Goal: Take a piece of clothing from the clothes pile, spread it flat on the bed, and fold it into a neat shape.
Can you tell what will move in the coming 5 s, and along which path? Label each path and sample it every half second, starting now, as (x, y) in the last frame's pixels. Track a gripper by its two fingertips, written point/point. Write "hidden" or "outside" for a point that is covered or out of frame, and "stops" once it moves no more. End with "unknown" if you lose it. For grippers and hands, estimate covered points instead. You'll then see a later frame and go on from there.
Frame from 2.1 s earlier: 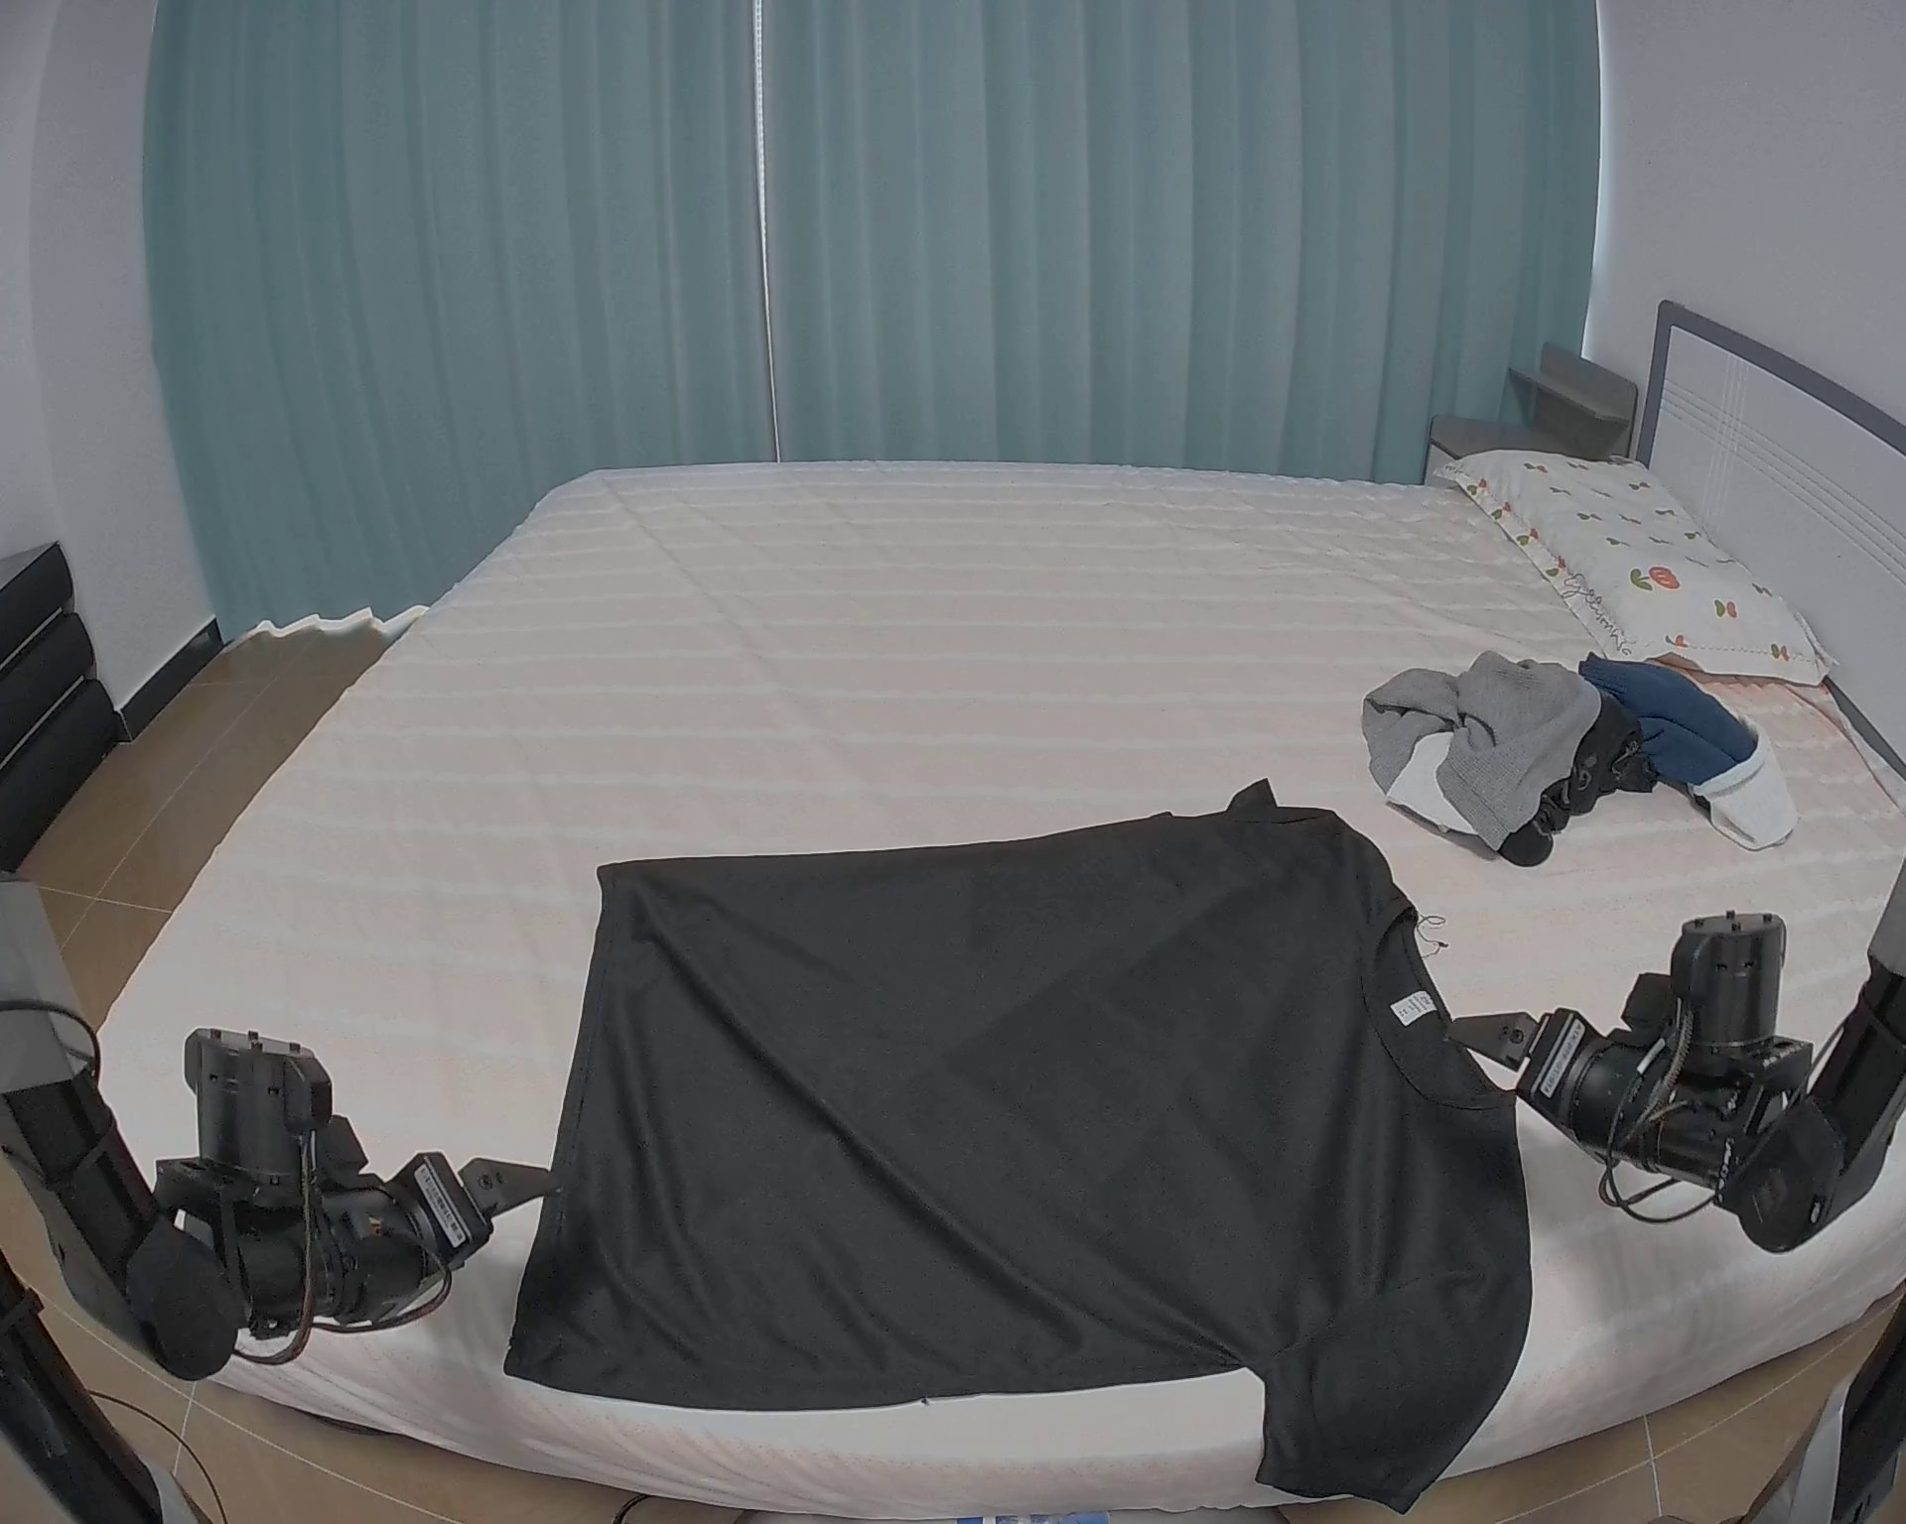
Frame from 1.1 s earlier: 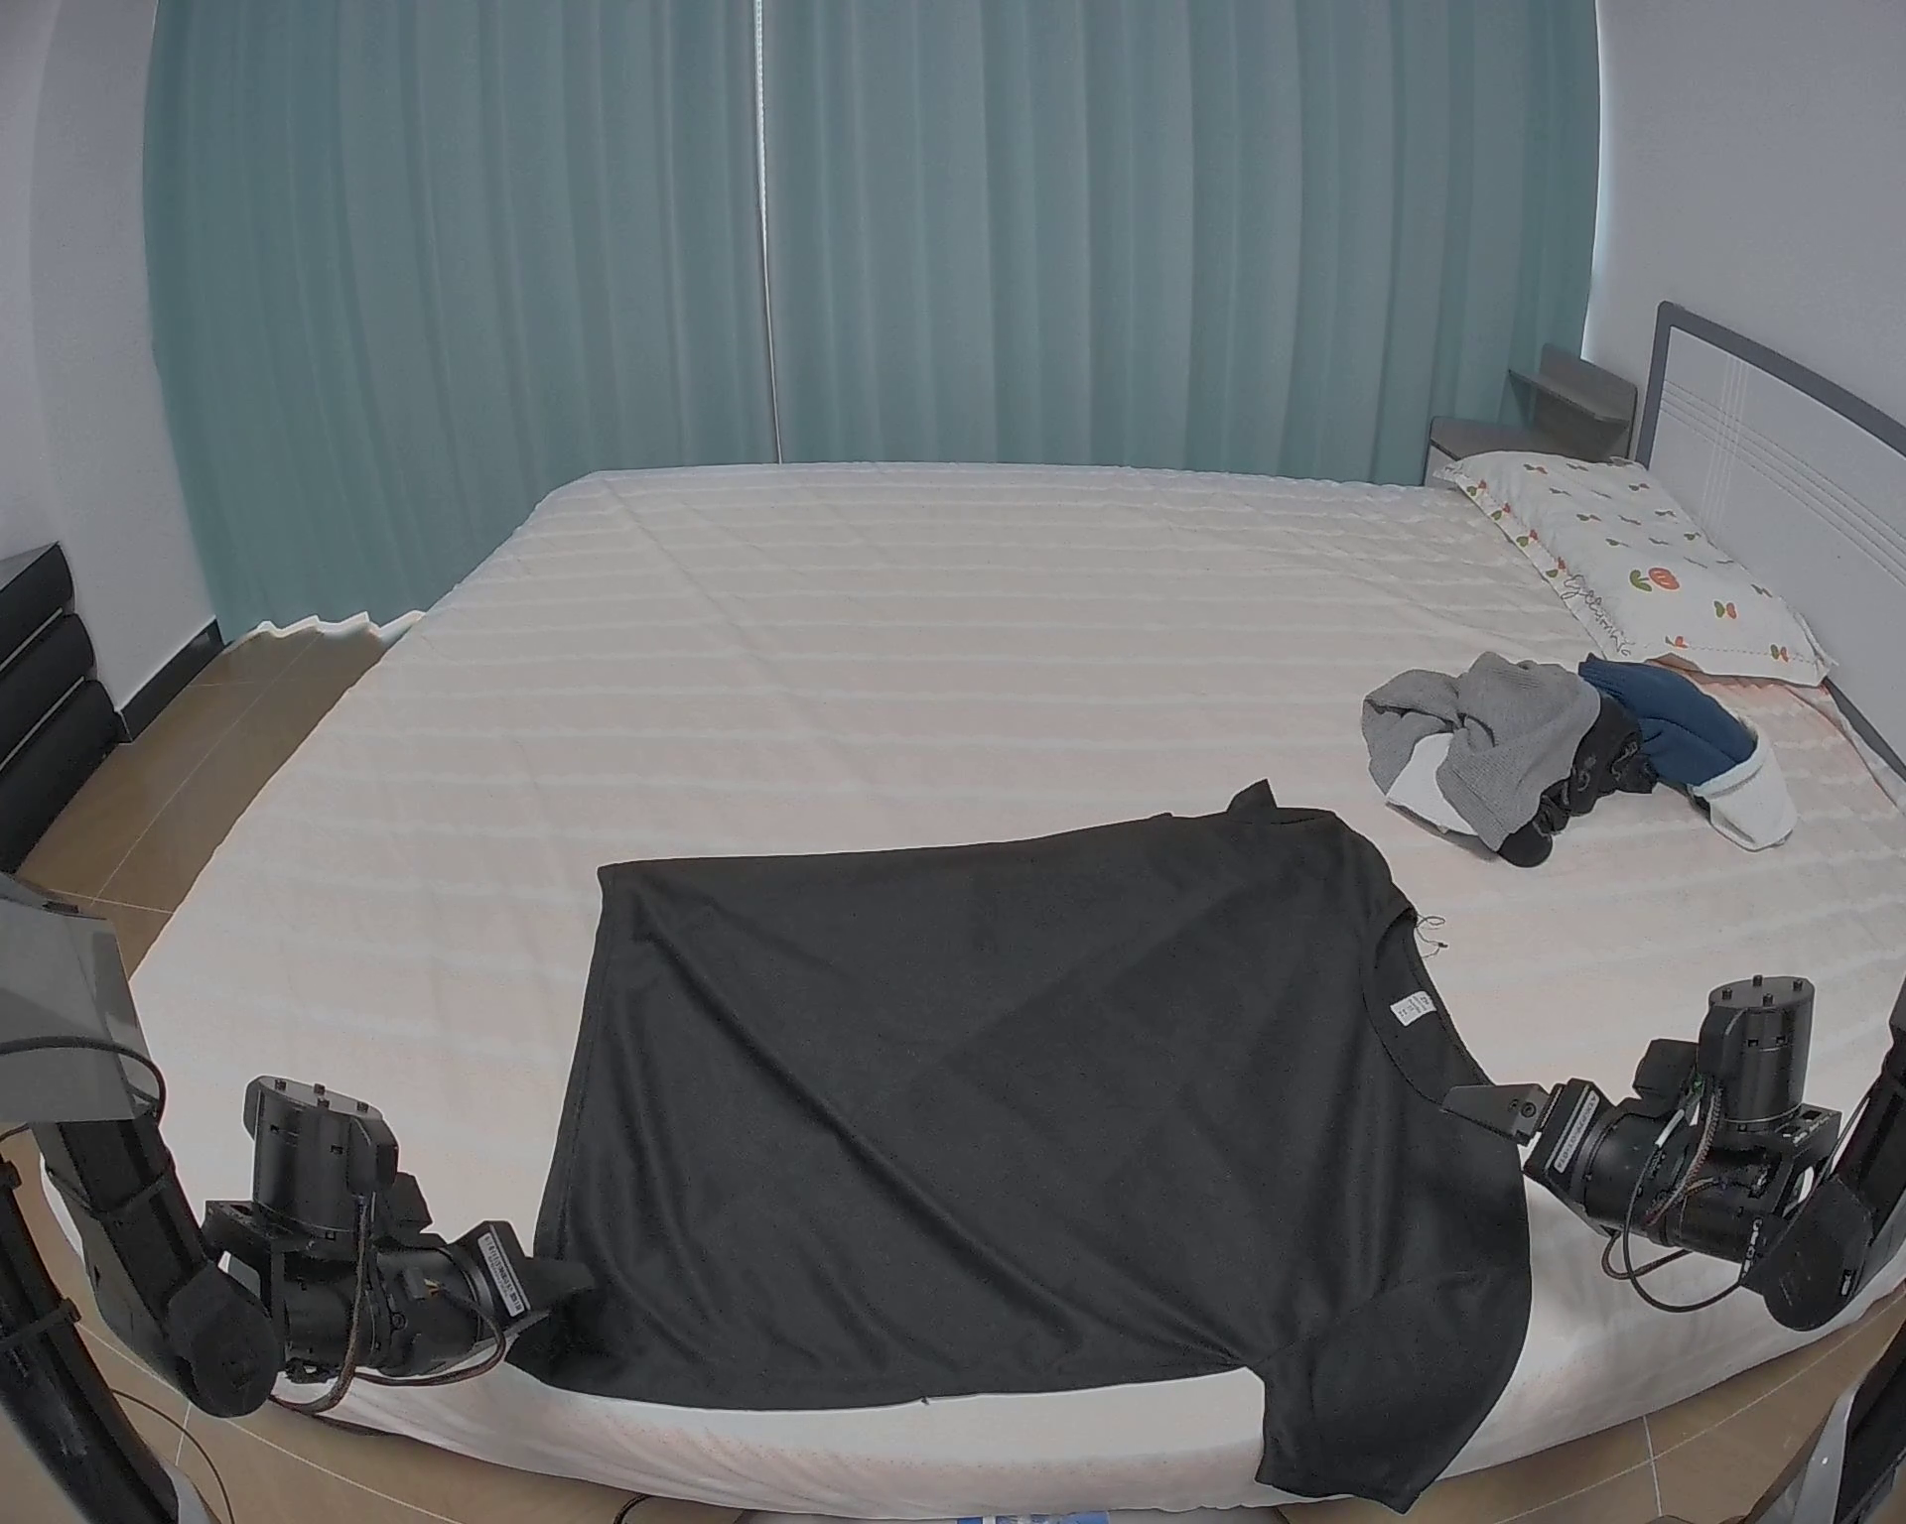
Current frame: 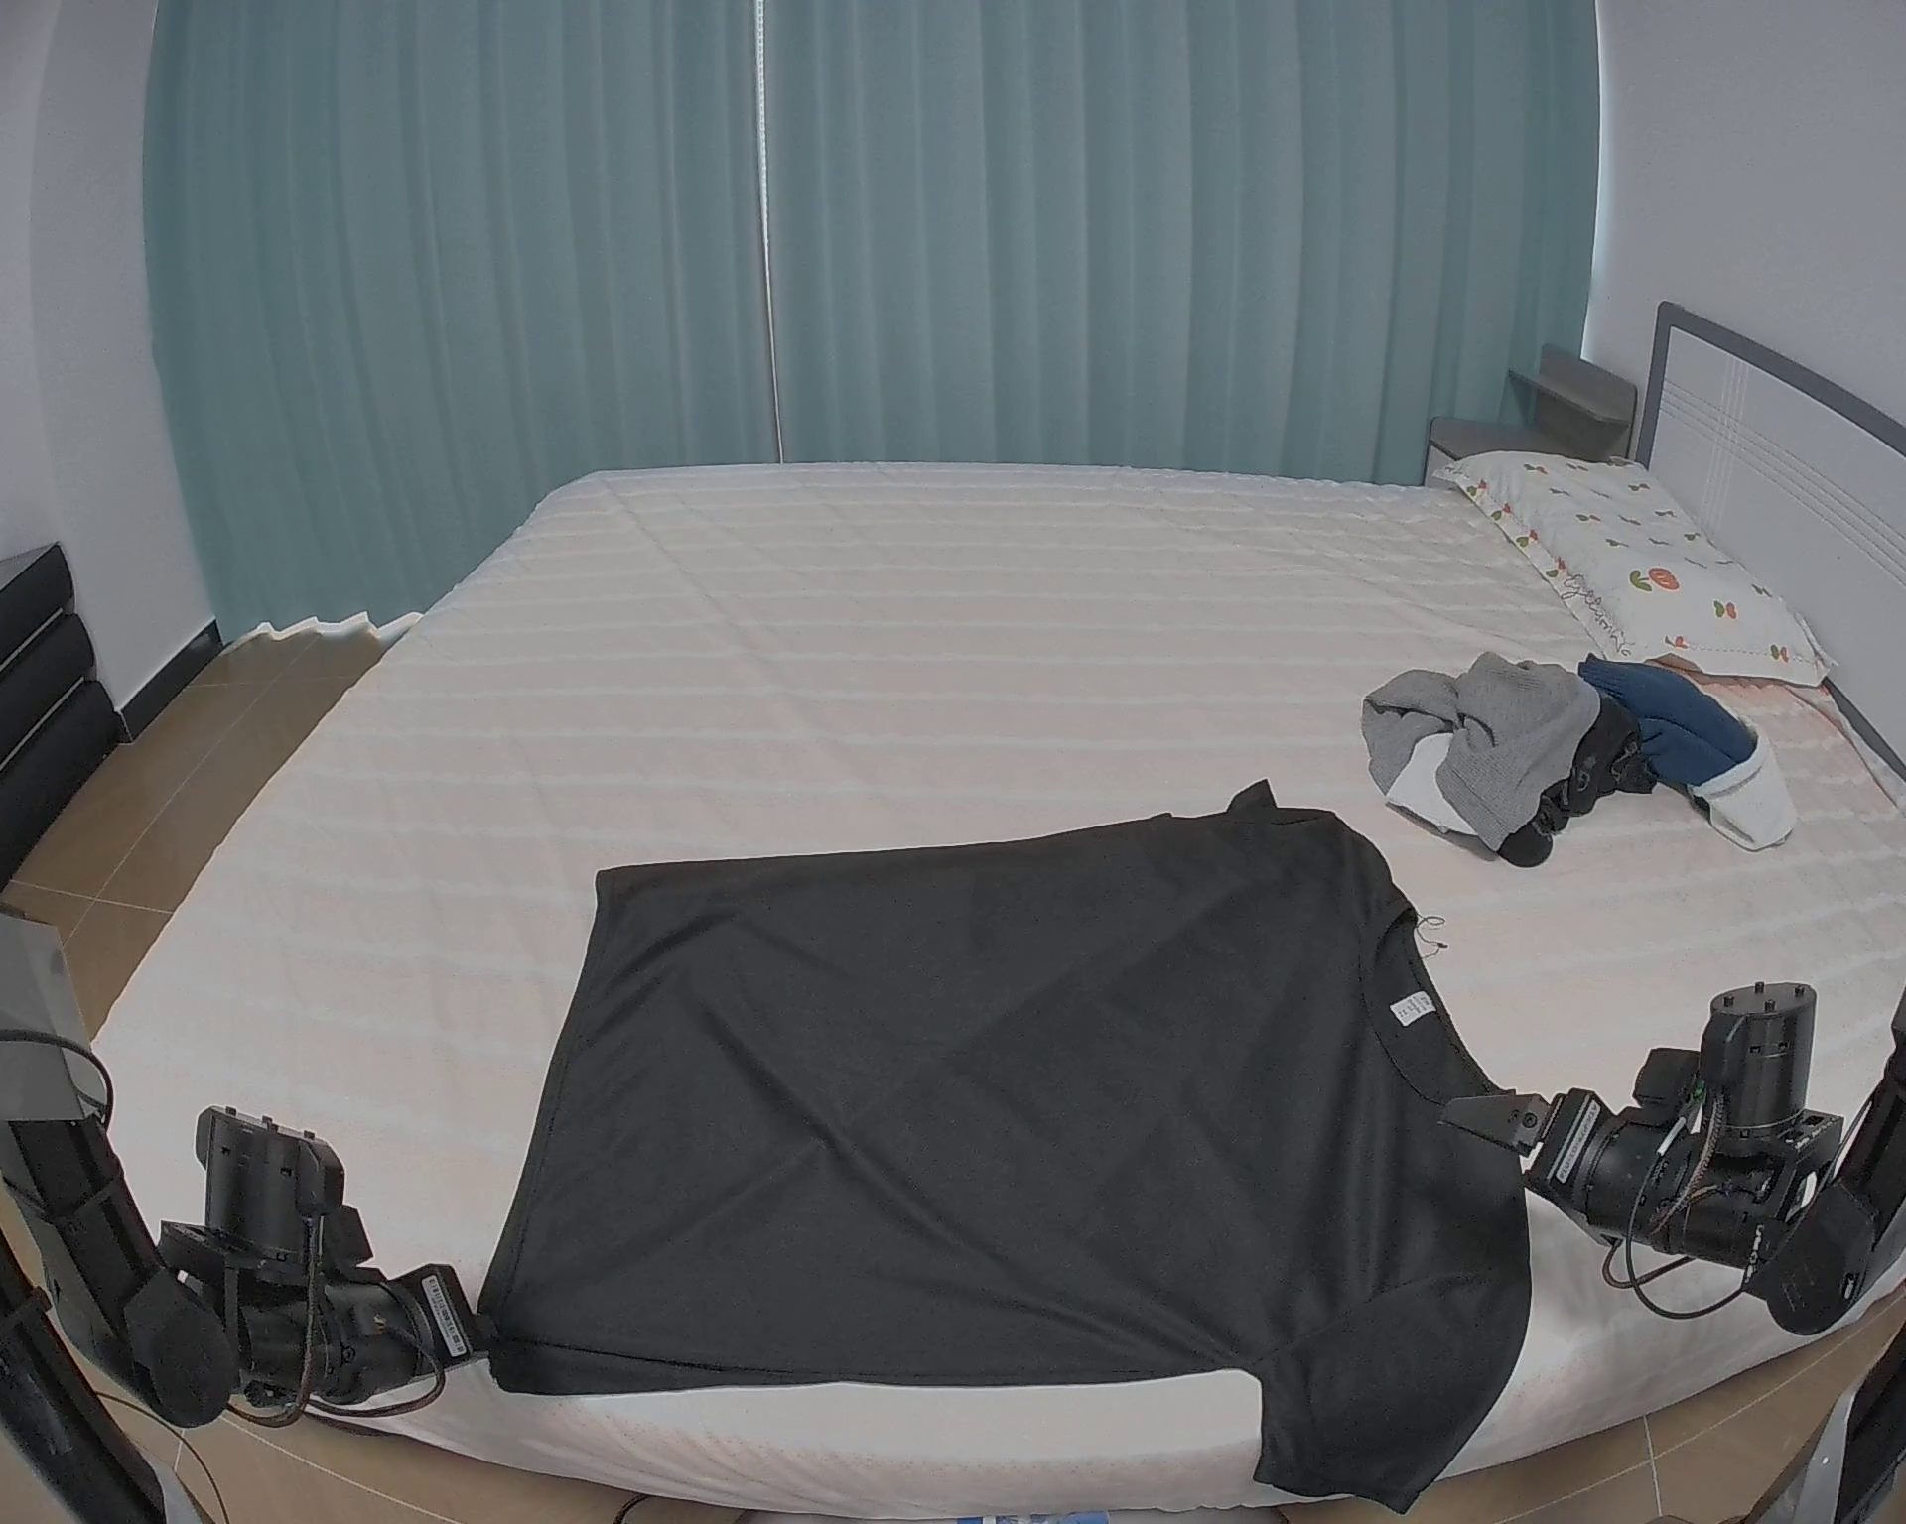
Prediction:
black T-shirt: (1042, 1125) (1042, 1128) (1042, 1131) (1042, 1111) (1042, 1088) (1042, 1057) stops
robot's left gripper: (483, 1333)/(489, 1331) (474, 1355)/(481, 1353) (455, 1368)/(510, 1358) (444, 1372)/(556, 1346) (472, 1381)/(578, 1353) (505, 1301)/(601, 1268) (530, 1305)/(622, 1265) (568, 1284)/(614, 1262) (556, 1280)/(562, 1277) stops
robot's right gripper: (1455, 1099)/(1529, 1165) (1452, 1112)/(1528, 1176) (1449, 1120)/(1526, 1183) (1447, 1134)/(1525, 1195) (1446, 1137)/(1524, 1199) (1440, 1139)/(1518, 1199) (1439, 1135)/(1516, 1195) (1438, 1137)/(1516, 1197) (1434, 1158)/(1515, 1214) (1434, 1177)/(1520, 1223) (1432, 1142)/(1493, 1175)

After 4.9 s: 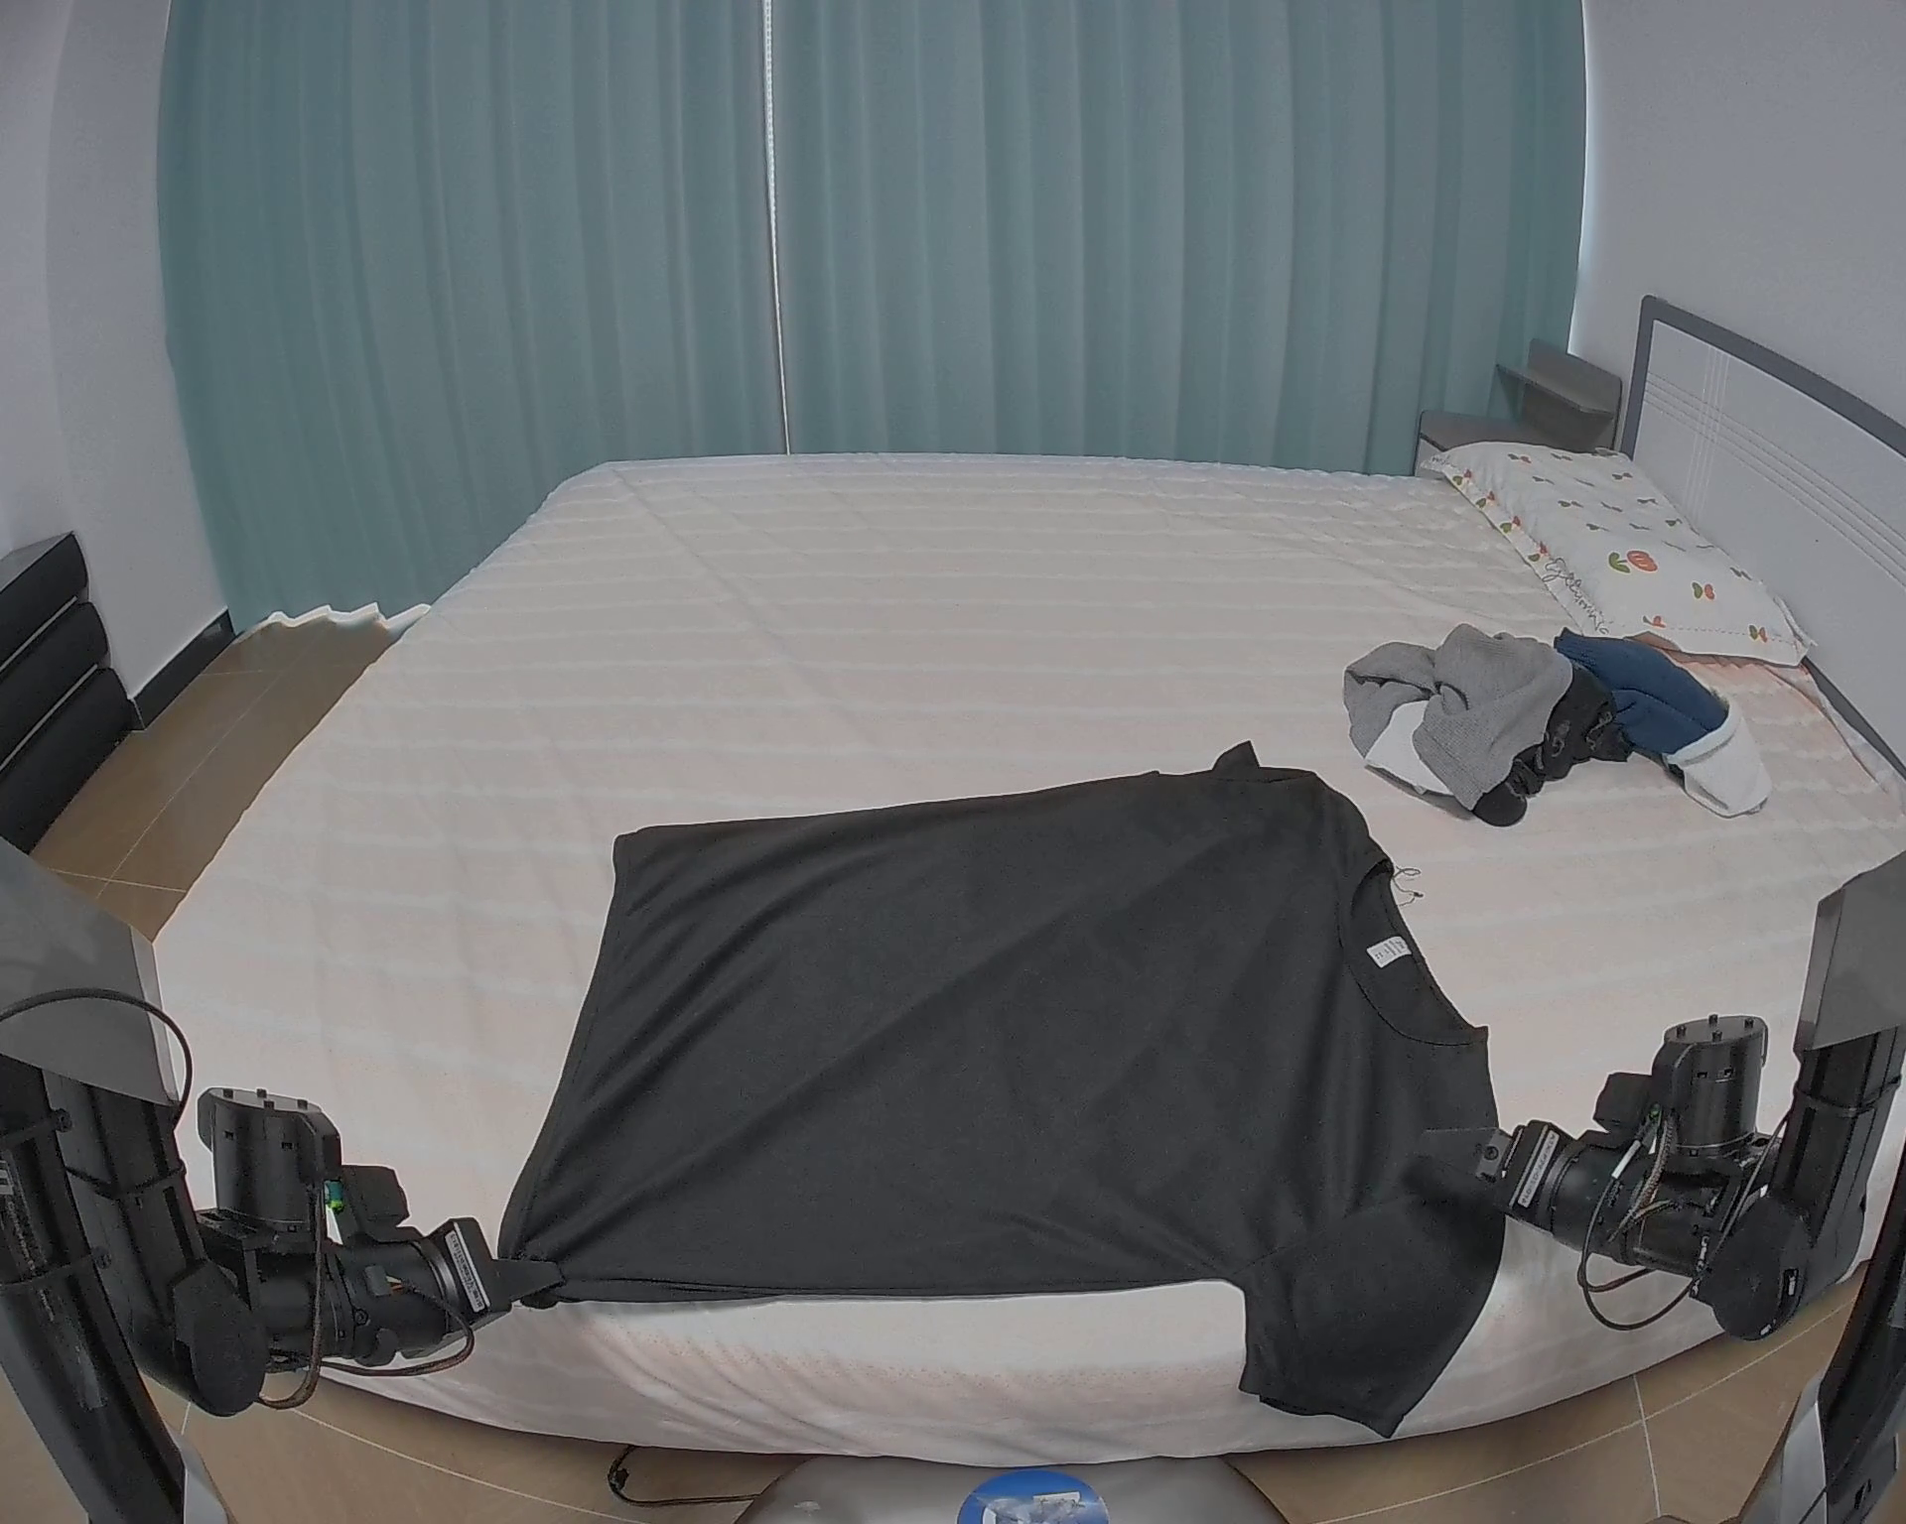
black T-shirt: (1039, 1054) (1036, 1054) (1036, 1051) (1036, 1051) (1036, 1051) (1036, 1052) (1036, 1063) (1036, 1092) (1036, 1127) (1036, 1162) (1035, 1175)
robot's left gripper: (549, 1279)/(555, 1275) (543, 1275)/(549, 1271) (544, 1277)/(550, 1274) (543, 1277)/(549, 1274) (543, 1277)/(549, 1274) (543, 1277)/(549, 1274) (518, 1258)/(524, 1254) (494, 1322)/(502, 1320) (479, 1367)/(487, 1366) (464, 1391)/(473, 1392) (447, 1410)/(456, 1411)
robot's right gripper: (1428, 1128)/(1508, 1174) (1457, 1130)/(1462, 1133) (1428, 1072)/(1500, 1116) (1450, 1188)/(1524, 1194) (1408, 1232)/(1482, 1230) (1417, 1246)/(1447, 1244) (1461, 1272)/(1465, 1272) (1511, 1301)/(1515, 1300) (1533, 1341)/(1538, 1340) (1555, 1369)/(1560, 1368) (1566, 1379)/(1571, 1377)

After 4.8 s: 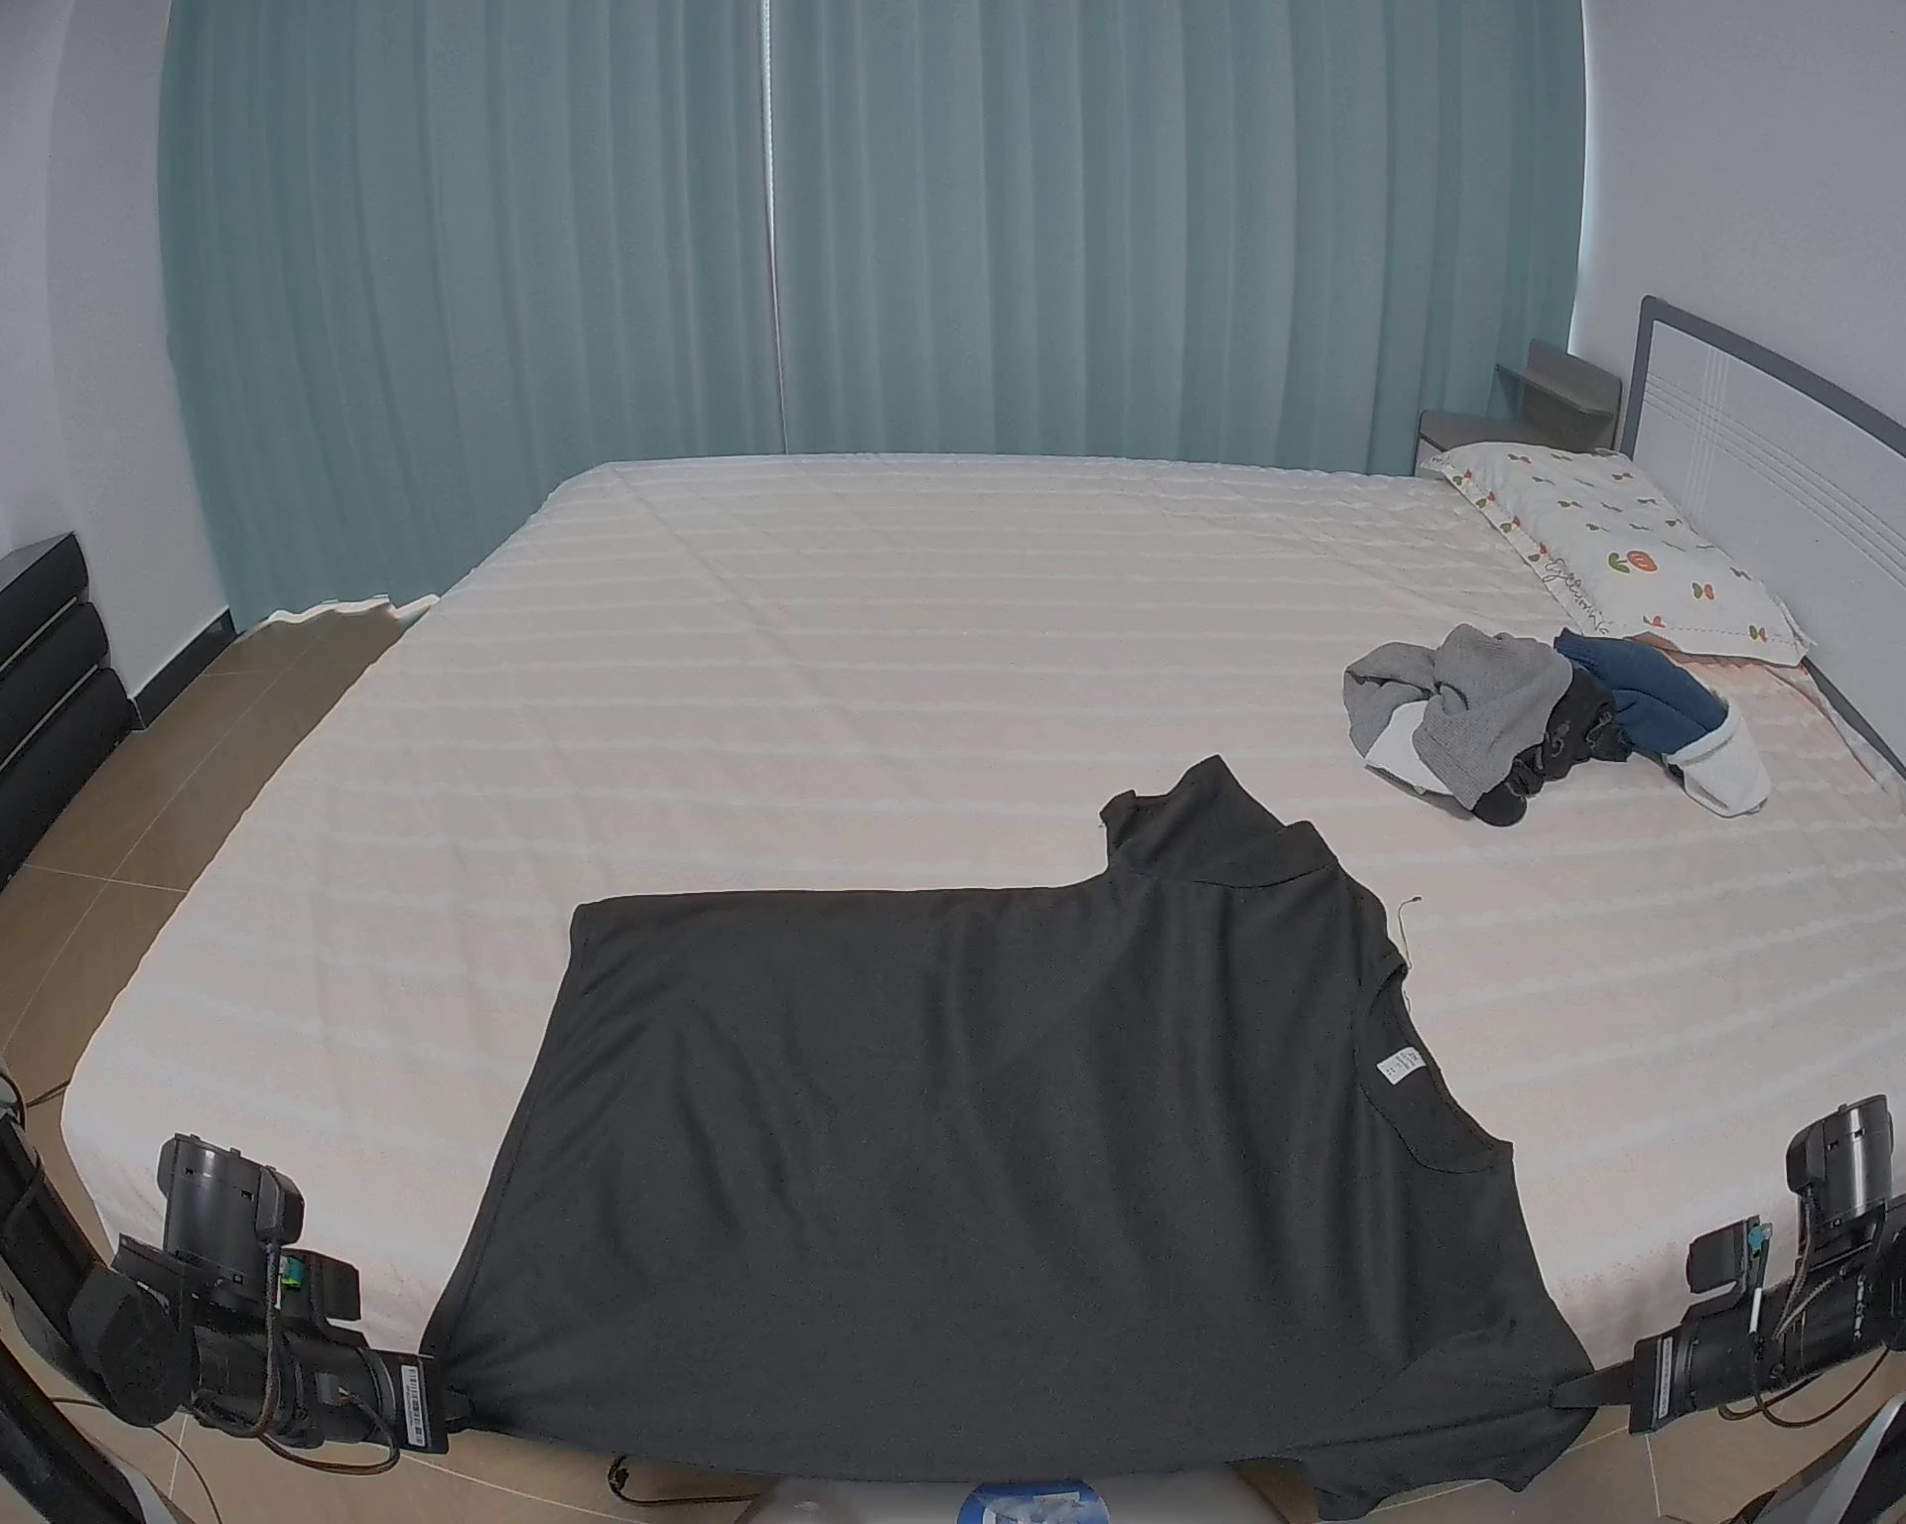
black T-shirt: (1033, 1179) (1036, 1170) (1036, 1106) (1035, 1081) (1032, 1079) (1030, 1077) (1030, 1076) (1030, 1075) (1030, 1075) (1030, 1075) (1028, 1045)
robot's left gripper: (450, 1409)/(459, 1410) (444, 1345)/(452, 1345) (437, 1204)/(445, 1201) (456, 1184)/(464, 1181) (492, 1143)/(500, 1139) (498, 1134)/(505, 1129) (485, 1131)/(493, 1126) (528, 1117)/(535, 1112) (510, 1143)/(594, 1073) (474, 1137)/(558, 1048) (477, 1176)/(560, 1091)
robot's right gripper: (1563, 1383)/(1568, 1381) (1573, 1336)/(1578, 1334) (1578, 1192)/(1583, 1192) (1553, 1149)/(1558, 1149) (1514, 1121)/(1519, 1122) (1507, 1084)/(1512, 1085) (1525, 1094)/(1530, 1094) (1471, 1092)/(1475, 1093) (1412, 1062)/(1486, 1084) (1452, 1050)/(1520, 1110) (1410, 1113)/(1461, 1214)

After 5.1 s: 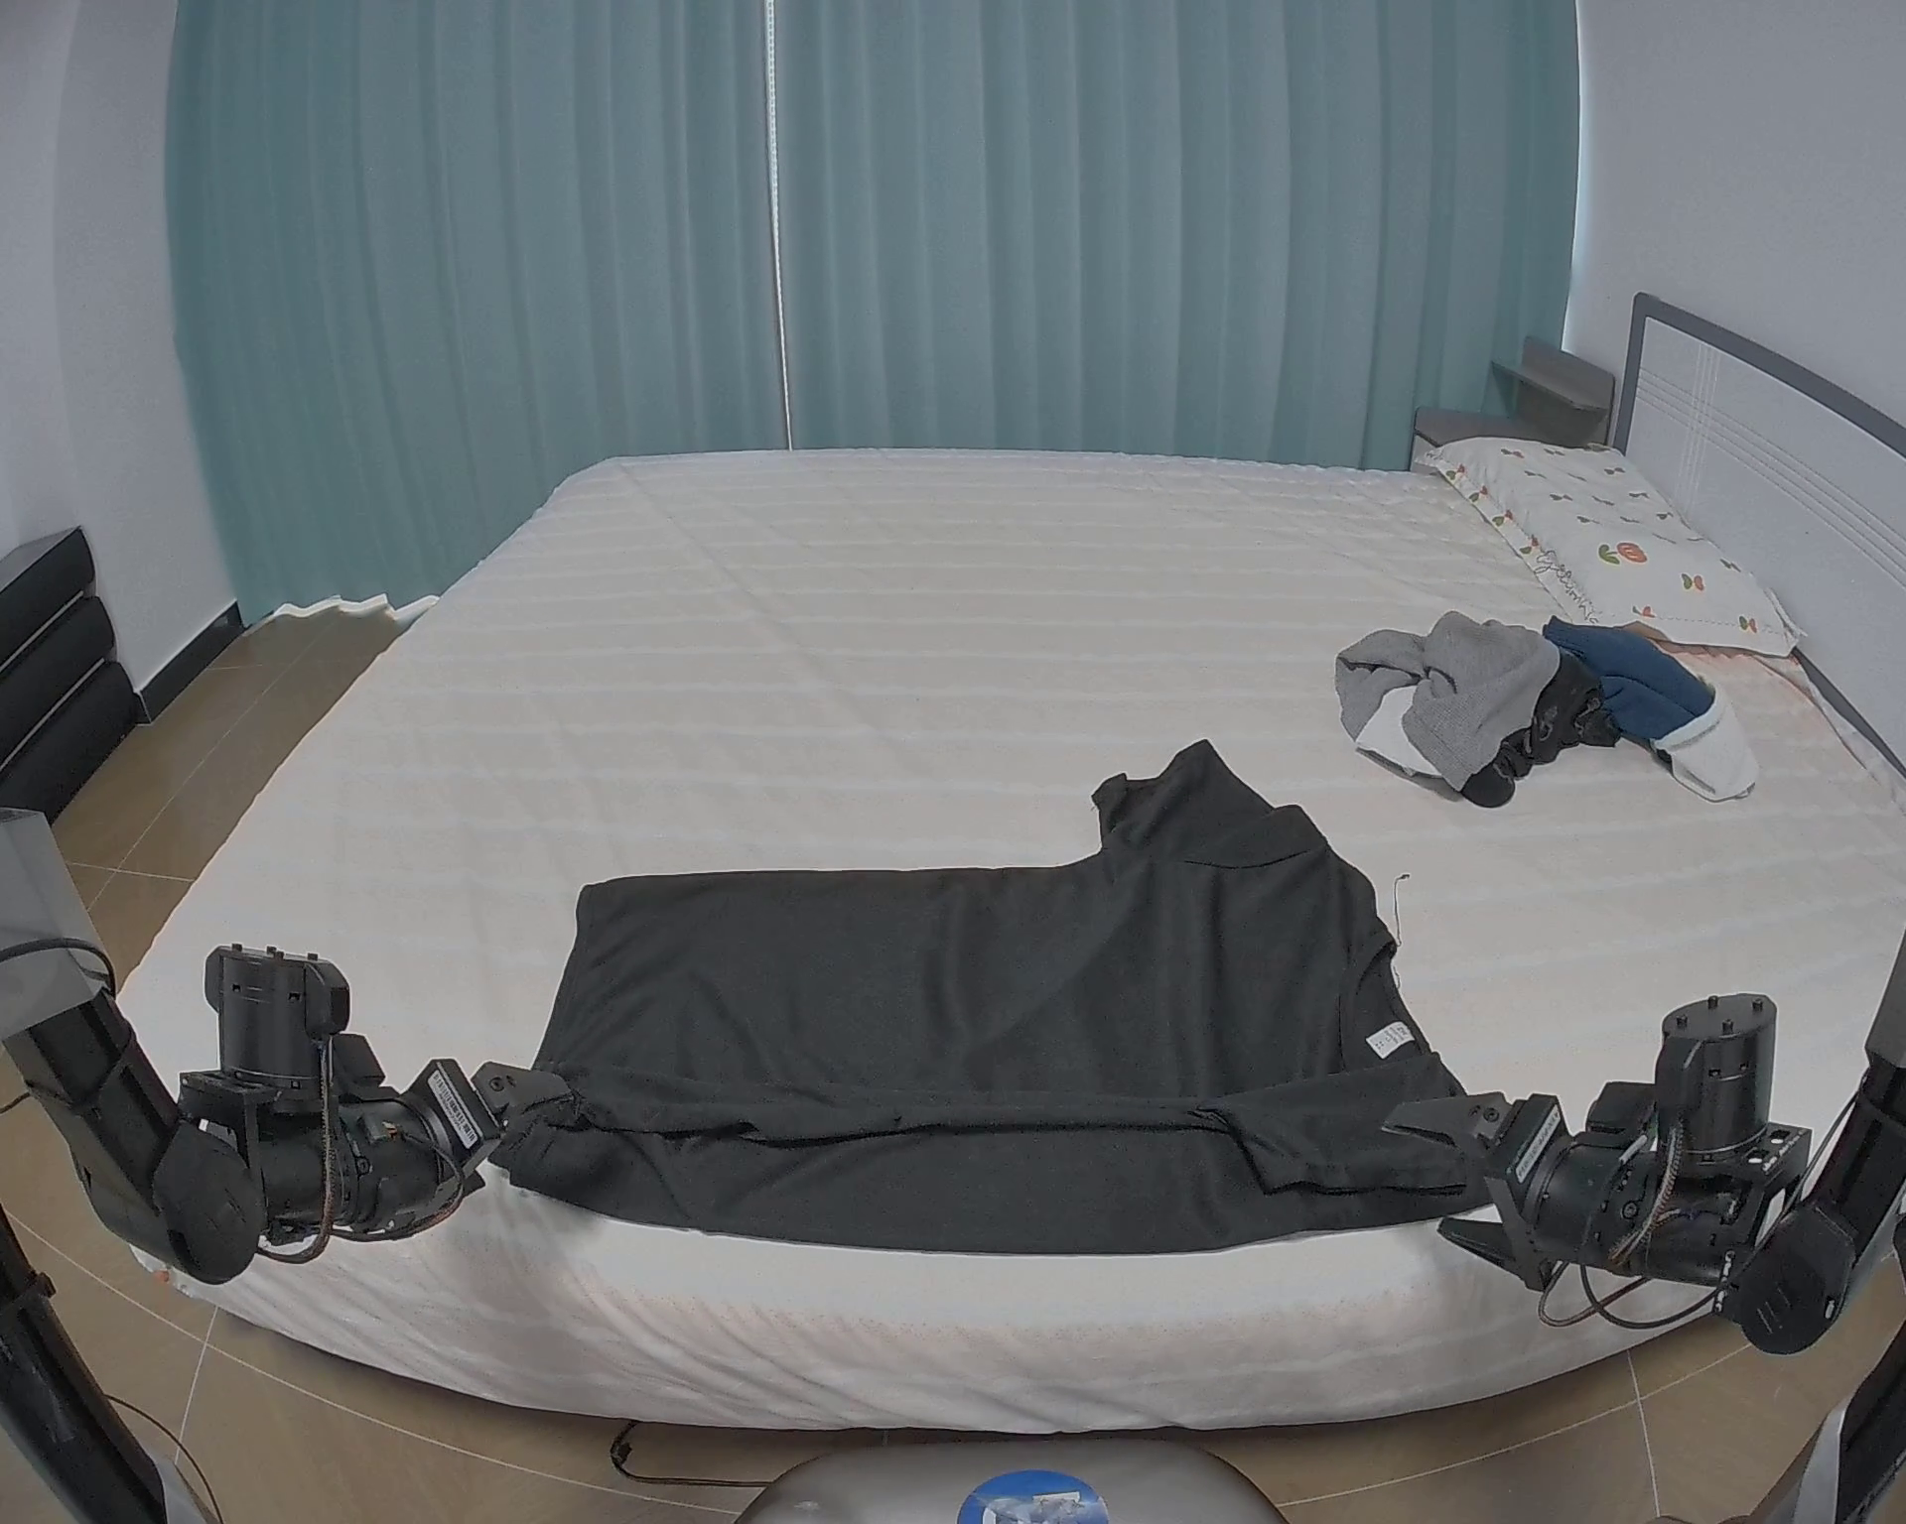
black T-shirt: (1028, 1039) (1028, 1030) (1028, 1030) (1028, 1030) (1028, 1030) (1028, 1030) (1028, 1030) (1028, 1034) (1029, 1055) (1030, 1076) (1030, 1092)
robot's left gripper: (477, 1178)/(560, 1093) (480, 1180)/(562, 1095) (482, 1184)/(564, 1099) (483, 1189)/(566, 1105) (484, 1191)/(567, 1108) (484, 1193)/(568, 1110) (486, 1191)/(569, 1109) (487, 1193)/(570, 1111) (479, 1176)/(560, 1091) (483, 1145)/(559, 1048) (565, 1202)/(654, 1111)
robot's right gripper: (1396, 1098)/(1444, 1205) (1343, 1067)/(1399, 1173) (1334, 1071)/(1389, 1175) (1371, 1101)/(1380, 1120) (1391, 1088)/(1393, 1094) (1382, 1127)/(1399, 1157) (1401, 1033)/(1465, 1135) (1354, 988)/(1415, 1091) (1423, 977)/(1463, 1092) stops

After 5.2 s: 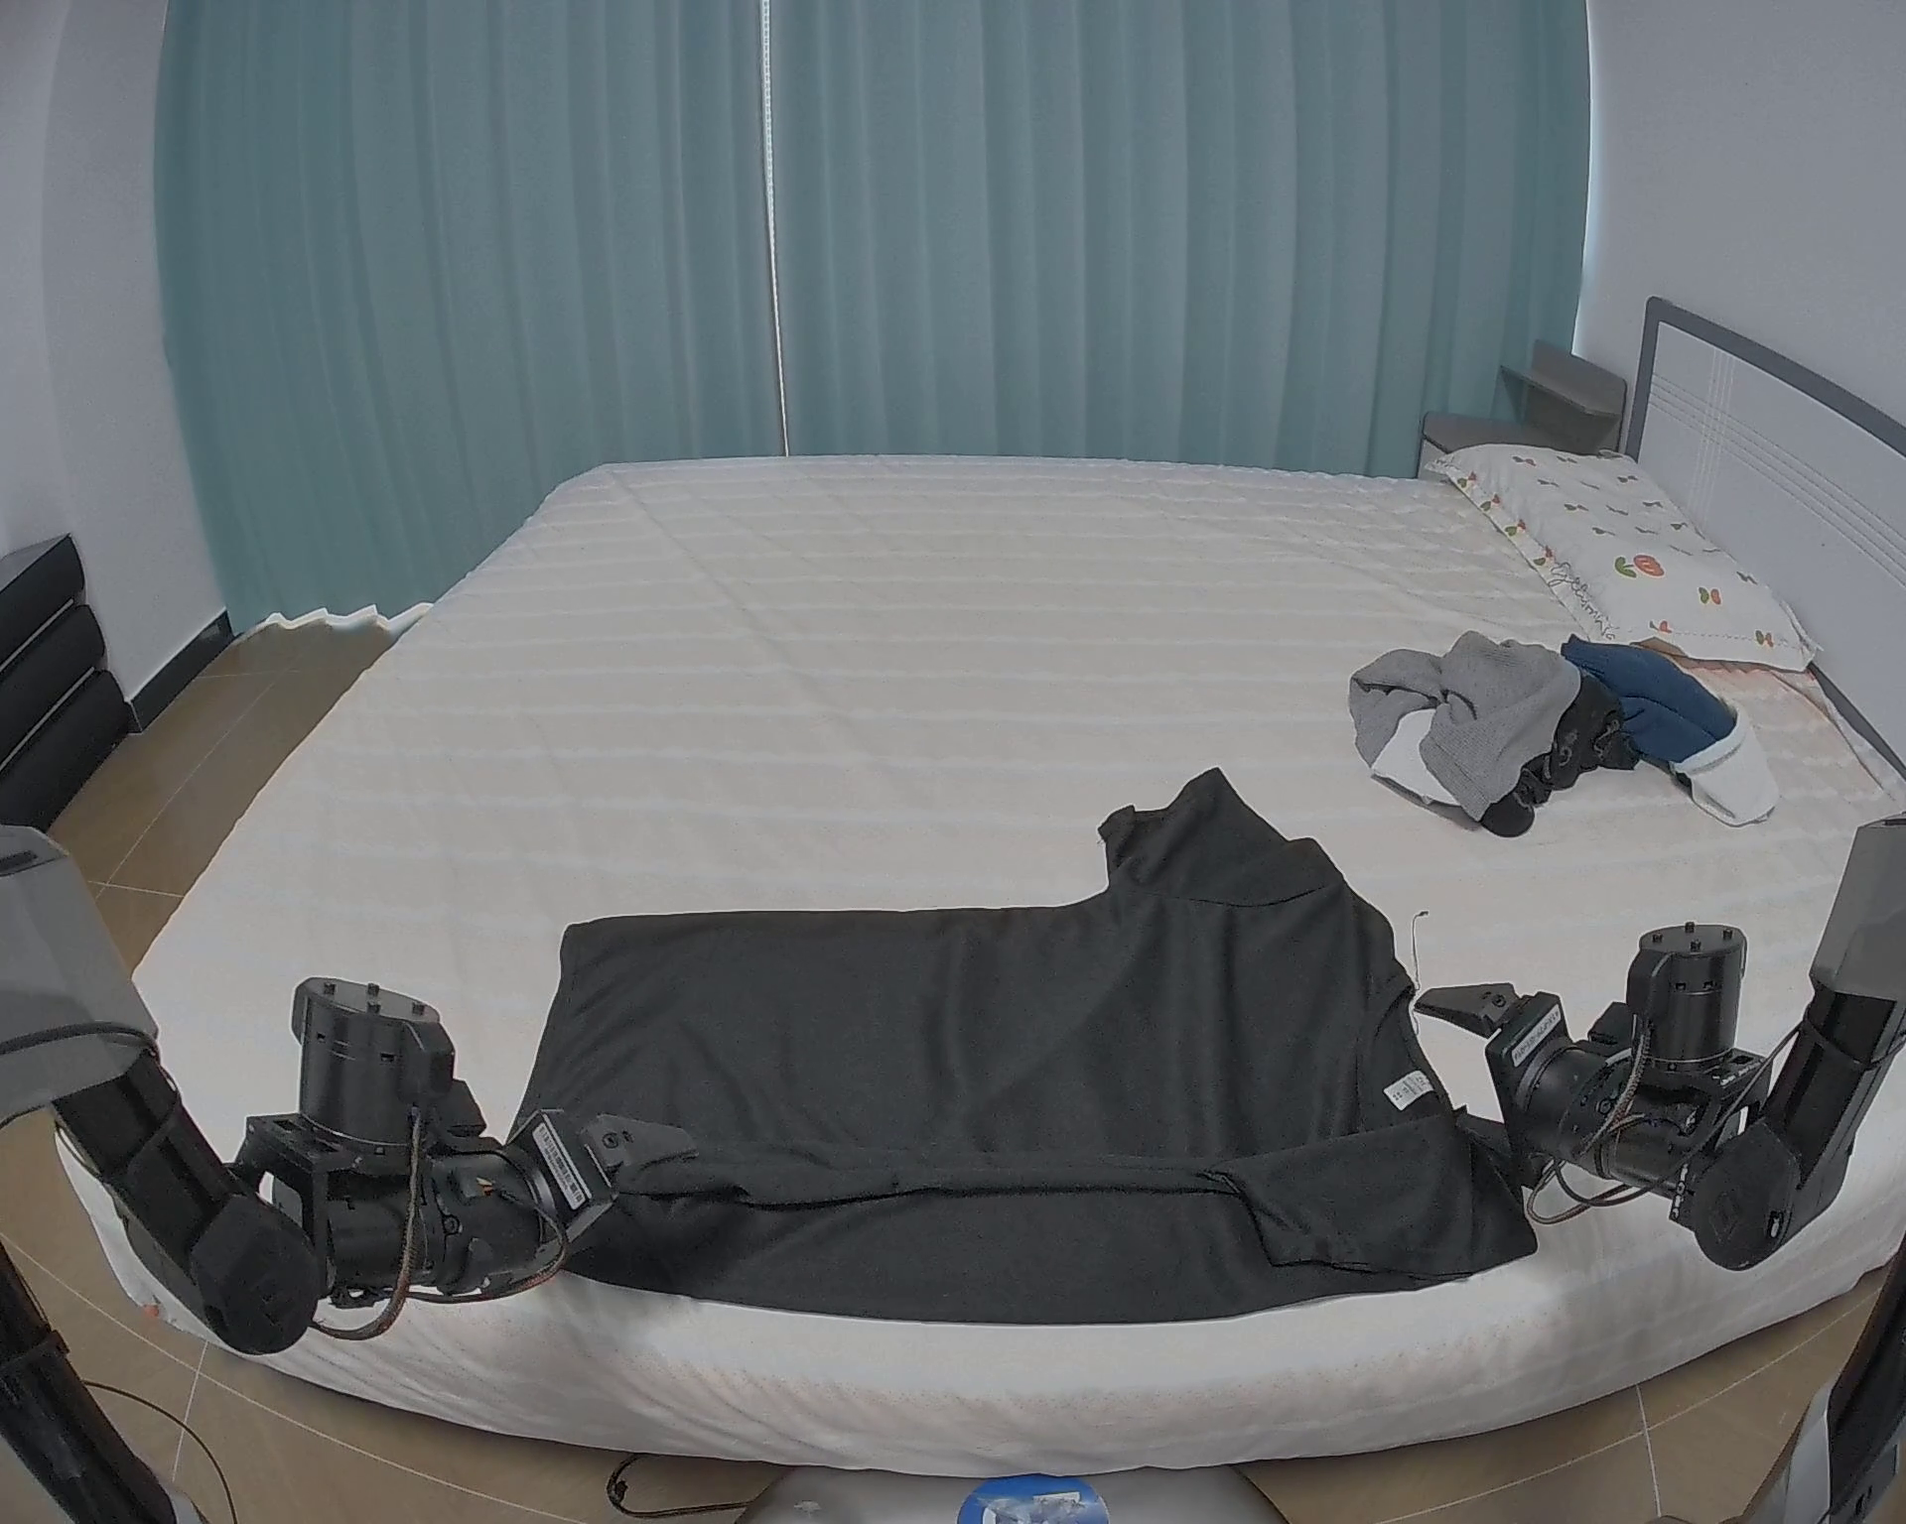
robot's left gripper: (589, 1234)/(685, 1150) (585, 1165)/(678, 1076) (560, 1072)/(630, 965) (491, 1041)/(556, 938) (529, 1087)/(617, 1011) (545, 1091)/(638, 1020) (555, 1100)/(636, 1040) (551, 1083)/(556, 1079) stops
robot's right gripper: (1428, 991)/(1465, 1107) (1420, 998)/(1459, 1113) (1410, 1009)/(1451, 1122) (1414, 1010)/(1454, 1124) (1417, 1017)/(1457, 1130) (1414, 1019)/(1455, 1132) (1413, 1019)/(1453, 1131) (1416, 1025)/(1460, 1134) (1422, 1047)/(1498, 1115) (1396, 1064)/(1478, 1104) (1397, 1082)/(1457, 1109)

